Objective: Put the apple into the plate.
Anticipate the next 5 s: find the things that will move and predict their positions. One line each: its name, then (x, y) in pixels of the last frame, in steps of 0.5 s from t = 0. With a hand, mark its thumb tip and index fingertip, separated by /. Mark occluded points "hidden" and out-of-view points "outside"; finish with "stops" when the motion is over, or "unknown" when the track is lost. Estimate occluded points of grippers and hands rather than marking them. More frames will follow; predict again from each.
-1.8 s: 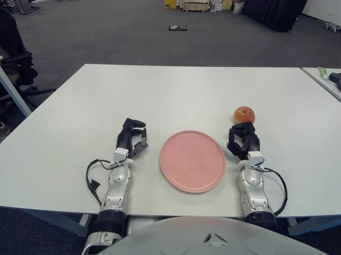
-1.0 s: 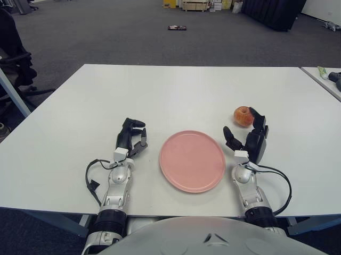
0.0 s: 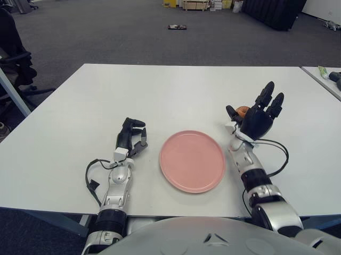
red apple: (244, 116) (243, 116) (241, 115) (239, 113) (239, 113) (239, 113) (238, 114) (236, 114) (238, 113) stops
right robot hand: (228, 106)/(272, 82) (226, 108)/(264, 91) (224, 109)/(257, 97) (224, 107)/(255, 101) (226, 106)/(254, 102) (230, 105)/(253, 102) (234, 106)/(248, 106) (236, 106)/(245, 106) (239, 102)/(245, 102) (234, 99)/(240, 99) (223, 100)/(231, 93)

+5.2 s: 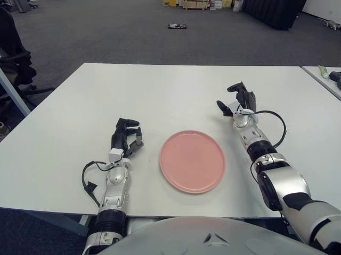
red apple: (240, 113) hidden hidden hidden hidden hidden hidden hidden hidden (250, 116) (250, 116)
right robot hand: (217, 101)/(228, 90) (218, 112)/(233, 90) (219, 115)/(236, 92) (222, 116)/(241, 96) (226, 116)/(246, 99) (229, 114)/(249, 102) (230, 114)/(249, 103) (231, 114)/(249, 104) (233, 113)/(249, 105) (236, 113)/(250, 106) (236, 113)/(249, 106)

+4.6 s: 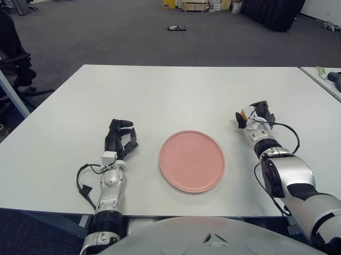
red apple: (250, 116) (249, 116) (248, 116) (244, 112) (239, 105) (226, 106) (210, 111) (203, 123) (198, 137) (196, 145) (197, 145)
right robot hand: (237, 113)/(250, 106) (236, 113)/(249, 105) (236, 114)/(248, 105) (232, 111)/(244, 100) (227, 106)/(238, 92) (216, 109)/(223, 92) (201, 119)/(203, 97) (197, 134)/(193, 113) (196, 150)/(185, 131) (195, 161)/(179, 139) (196, 165)/(176, 131)

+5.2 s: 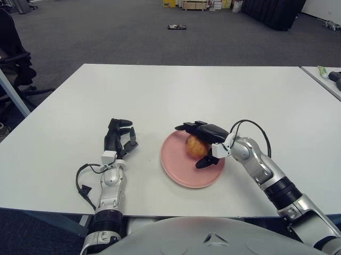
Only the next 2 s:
red apple: (198, 146) (193, 150) (187, 158) (189, 160) (193, 155)
right robot hand: (197, 166)/(175, 128) (200, 167)/(178, 117) (211, 145)/(201, 100) (225, 136)/(224, 92) (231, 138)/(234, 105)

